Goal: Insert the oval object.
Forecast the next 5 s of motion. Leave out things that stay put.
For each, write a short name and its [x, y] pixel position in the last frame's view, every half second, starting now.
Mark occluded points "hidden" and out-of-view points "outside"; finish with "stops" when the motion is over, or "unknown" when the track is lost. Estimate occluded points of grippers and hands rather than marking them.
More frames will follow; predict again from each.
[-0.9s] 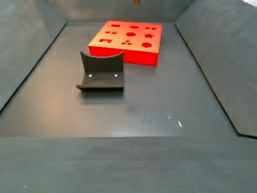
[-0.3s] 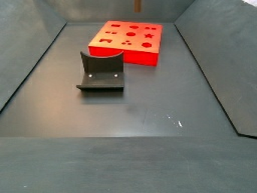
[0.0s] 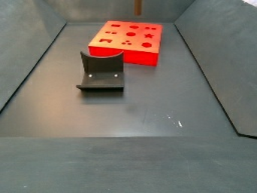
brown oval peg: [138, 8] [141, 4] [140, 0] [137, 0] [131, 2] [130, 3] [132, 7] [133, 9] [133, 11] [134, 13] [134, 14]

